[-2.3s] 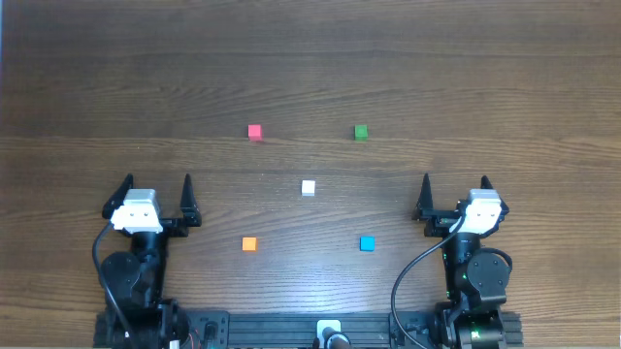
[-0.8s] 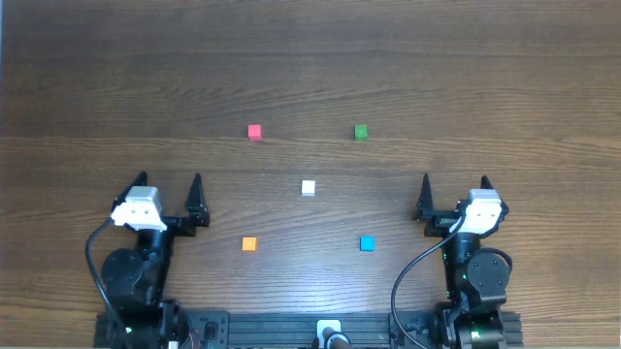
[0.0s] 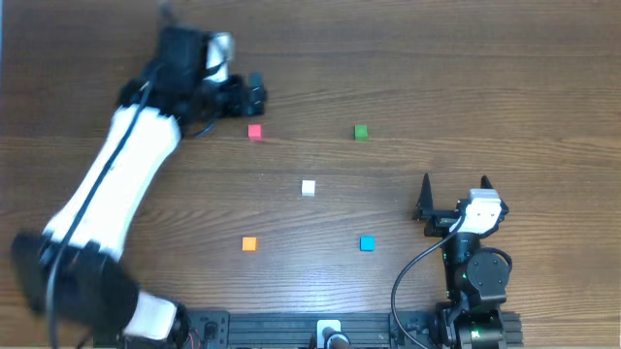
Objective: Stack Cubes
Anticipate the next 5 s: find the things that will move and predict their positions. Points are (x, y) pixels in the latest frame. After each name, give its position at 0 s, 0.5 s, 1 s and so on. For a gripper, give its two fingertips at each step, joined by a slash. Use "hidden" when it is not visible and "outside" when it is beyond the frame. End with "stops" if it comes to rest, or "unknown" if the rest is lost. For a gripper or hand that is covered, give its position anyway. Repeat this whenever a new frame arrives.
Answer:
robot's left gripper: (223, 99)/(268, 96) (242, 125)/(284, 124) (239, 134)/(278, 133) (239, 136)/(271, 135) (248, 137)/(263, 136) (253, 142)/(263, 141) (315, 173)/(326, 173) (303, 188)/(313, 187) stops

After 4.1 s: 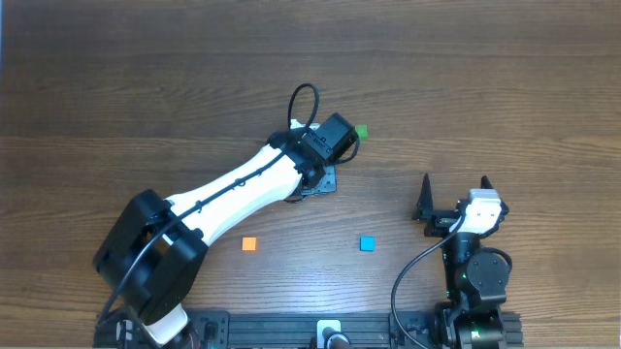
robot's left gripper: (304, 182)/(314, 181) (302, 185)/(312, 184) (301, 185)/(312, 184) (302, 185)/(312, 184) (302, 185)/(312, 184) (293, 186)/(322, 184) (280, 165)/(327, 158) (233, 235)/(280, 228) (228, 250)/(271, 242) (230, 246)/(270, 242) (237, 244)/(263, 243)

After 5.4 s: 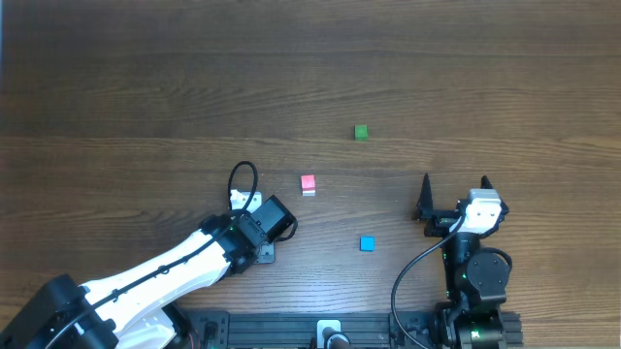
robot's left gripper: (243, 243)/(258, 243) (255, 234)/(265, 233) (296, 182)/(307, 181) (303, 182)/(314, 181) (303, 180)/(313, 179) (302, 181)/(313, 180) (301, 180)/(312, 179) (301, 179)/(311, 178) (301, 180)/(311, 179) (288, 180)/(328, 176) (262, 121)/(313, 107)

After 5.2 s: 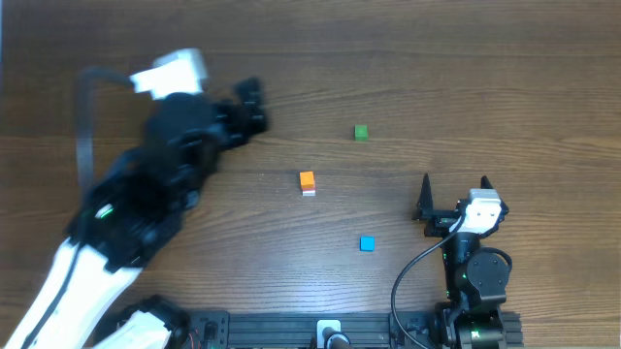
robot's left gripper: (200, 101)/(251, 80) (131, 155)/(180, 144) (148, 177)/(198, 177) (143, 181)/(192, 179) (133, 173)/(184, 170) (140, 178)/(190, 176) stops
robot's right gripper: (428, 177)/(480, 178) (428, 177)/(480, 178) (428, 177)/(480, 178) (428, 177)/(480, 178) (428, 177)/(480, 178) (428, 177)/(480, 178) (428, 177)/(480, 178) (431, 171)/(484, 172) (436, 149)/(500, 140) (354, 107)/(405, 94) (322, 139)/(365, 134)

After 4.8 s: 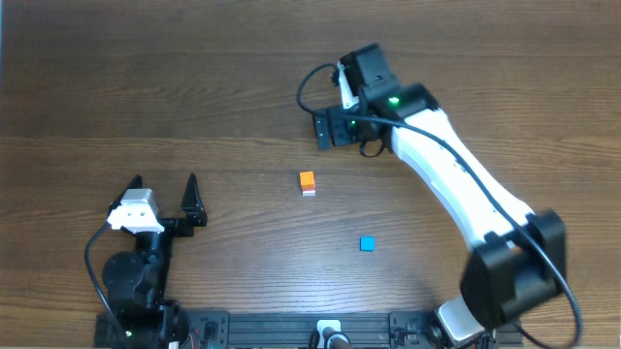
robot's right gripper: (319, 133)/(363, 124) (333, 134)/(376, 132) (342, 125)/(386, 126) (342, 137)/(382, 136) (346, 135)/(373, 134) (350, 134)/(368, 133) (353, 134)/(366, 133) (356, 133)/(363, 133) (362, 136)/(363, 136) (356, 132)/(358, 131) (311, 177)/(314, 176)

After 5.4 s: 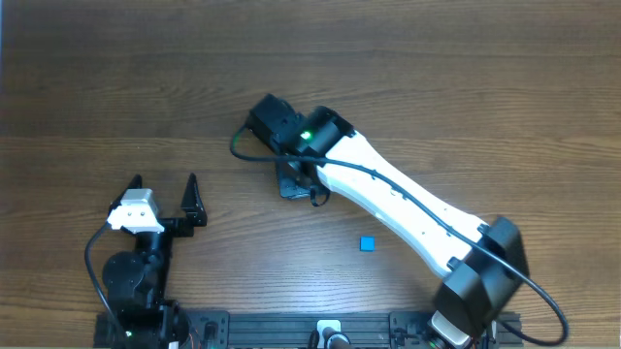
robot's right gripper: (307, 184)/(310, 184) (302, 177)/(306, 177) (307, 172)/(310, 172) (307, 172)/(311, 172) (306, 171)/(309, 171) (306, 171)/(309, 171) (306, 171)/(309, 170) (306, 172)/(310, 172) (296, 175)/(320, 173) (285, 177)/(332, 173) (334, 209)/(387, 205)

